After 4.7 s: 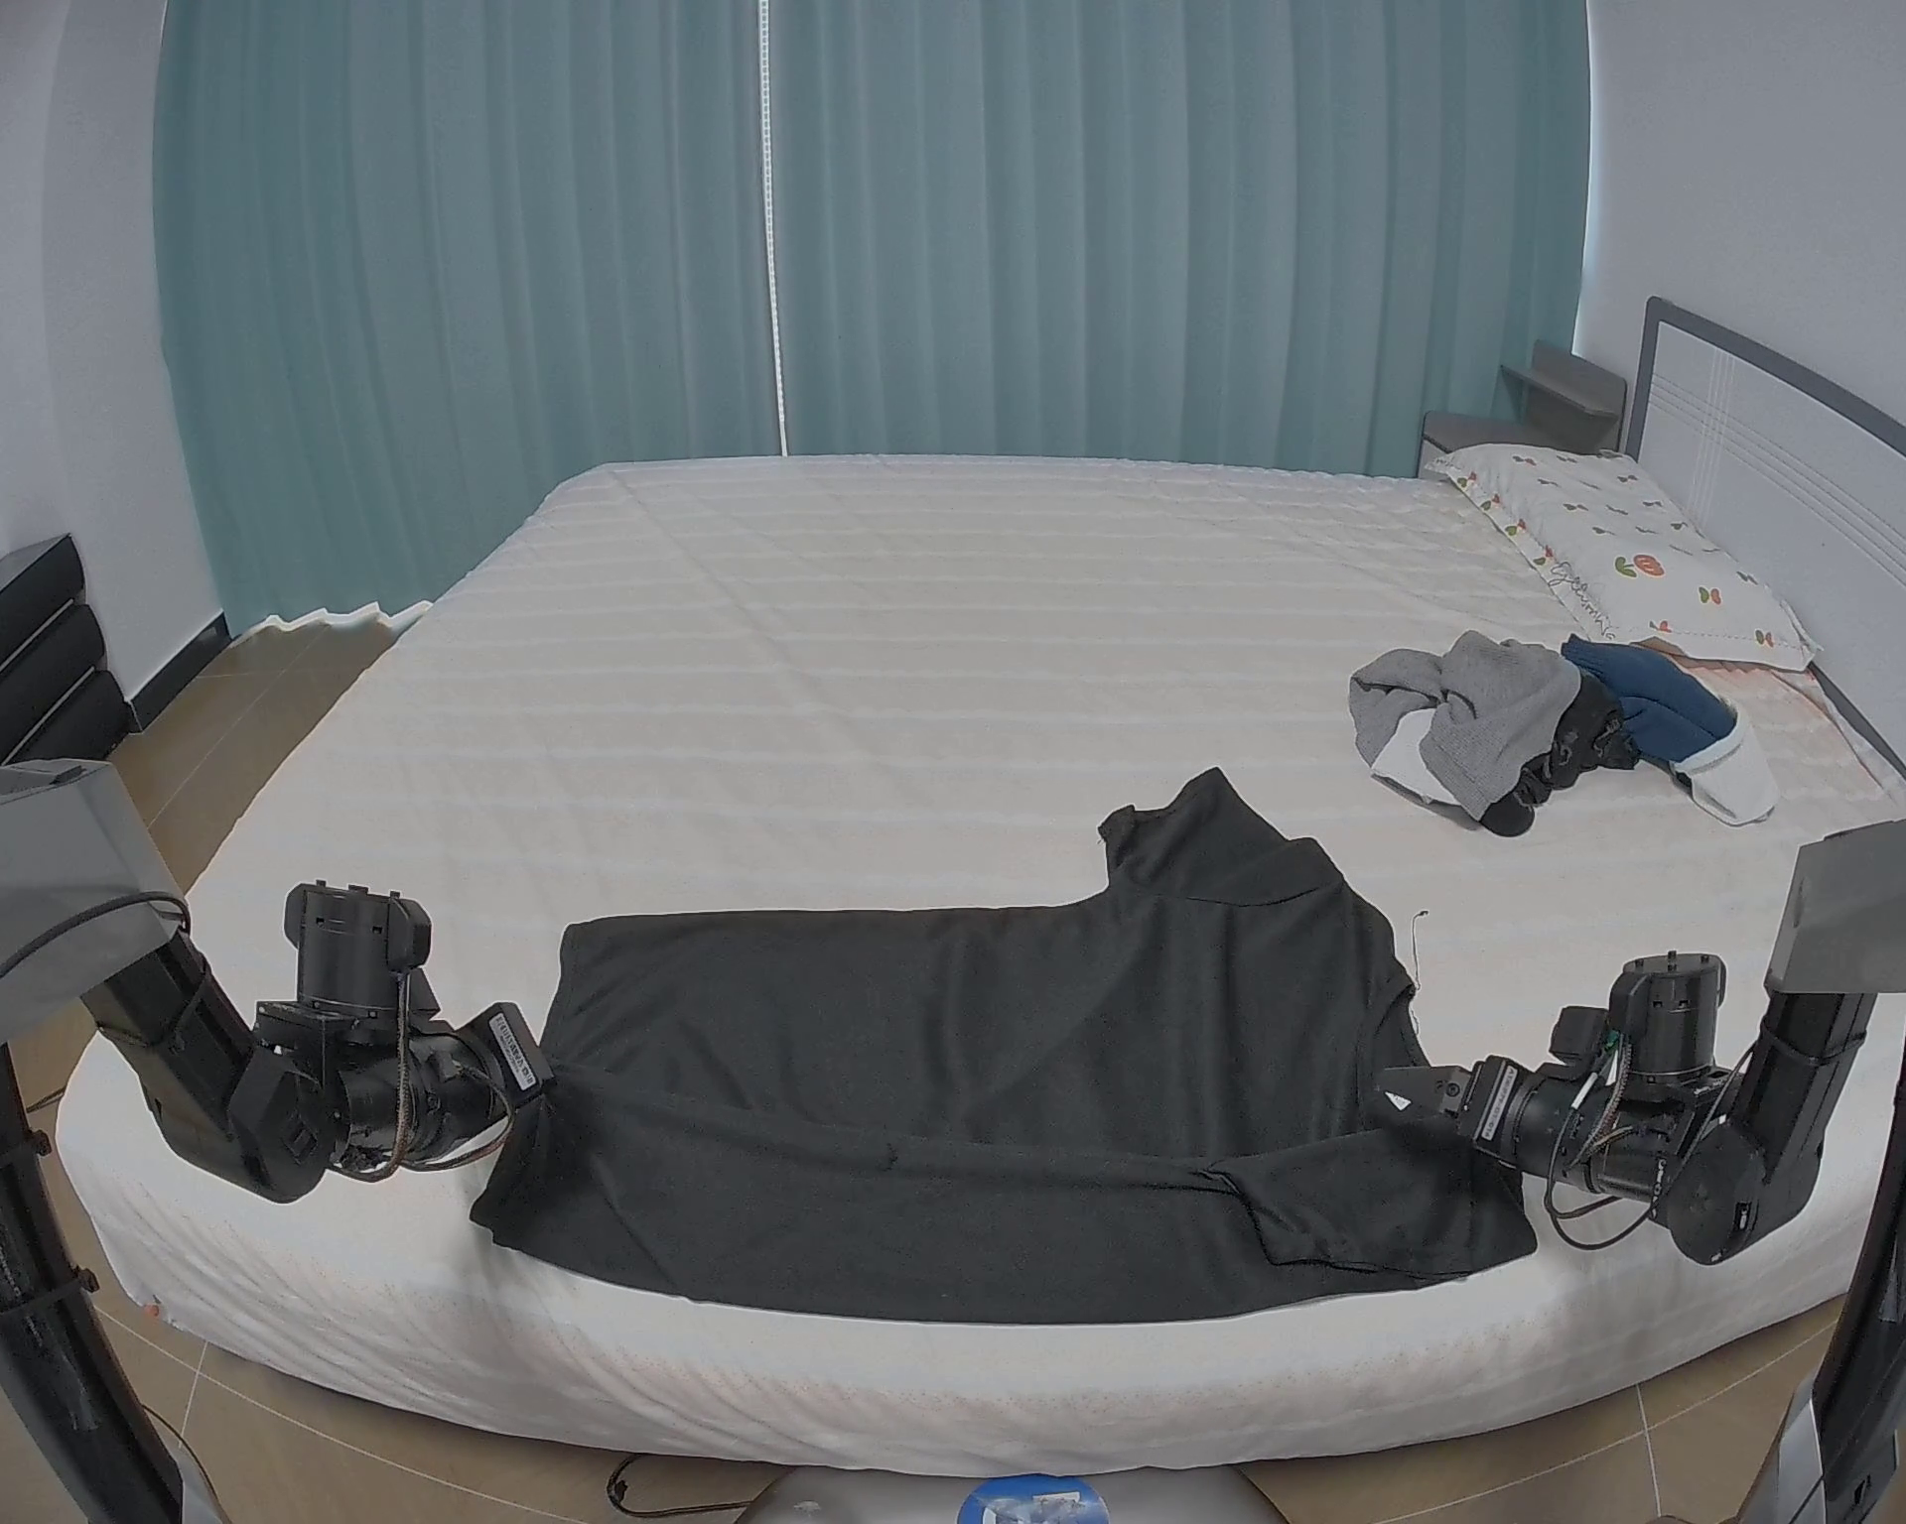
robot's left gripper: (537, 1076)/(543, 1073) (537, 1078)/(543, 1075) (524, 1070)/(530, 1066) (497, 1077)/(503, 1074) (472, 1078)/(478, 1076) (470, 1115)/(477, 1113) (463, 1107)/(471, 1106) (502, 1100)/(509, 1098) (528, 1118)/(534, 1116) (478, 1137)/(591, 1095) (459, 1082)/(571, 1030)
robot's right gripper: (1387, 1066)/(1469, 1106) (1431, 1081)/(1437, 1084) (1480, 1064)/(1484, 1066) (1518, 1018)/(1522, 1021) (1533, 1003)/(1537, 1006) (1553, 1030)/(1556, 1032) (1553, 1024)/(1557, 1026) (1509, 1027)/(1513, 1029) (1482, 1045)/(1486, 1048) (1440, 1043)/(1502, 1091) (1481, 986)/(1504, 1091)

